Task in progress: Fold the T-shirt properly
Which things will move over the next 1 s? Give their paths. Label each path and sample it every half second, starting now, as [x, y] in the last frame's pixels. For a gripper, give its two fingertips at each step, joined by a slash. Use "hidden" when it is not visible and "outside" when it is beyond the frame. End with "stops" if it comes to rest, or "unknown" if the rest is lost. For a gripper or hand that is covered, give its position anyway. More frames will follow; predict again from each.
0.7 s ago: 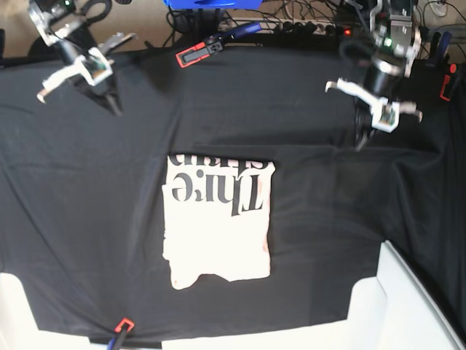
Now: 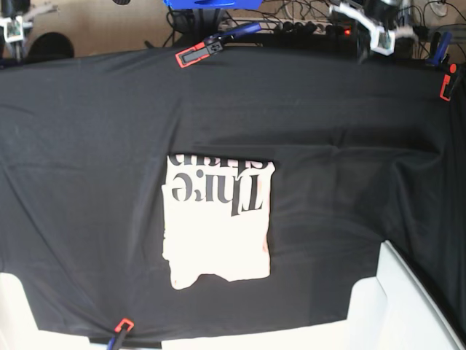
robot's left gripper: [355, 50]/[355, 50] outside outside
robot's right gripper: [21, 52]/[21, 52] [53, 3]/[53, 3] outside

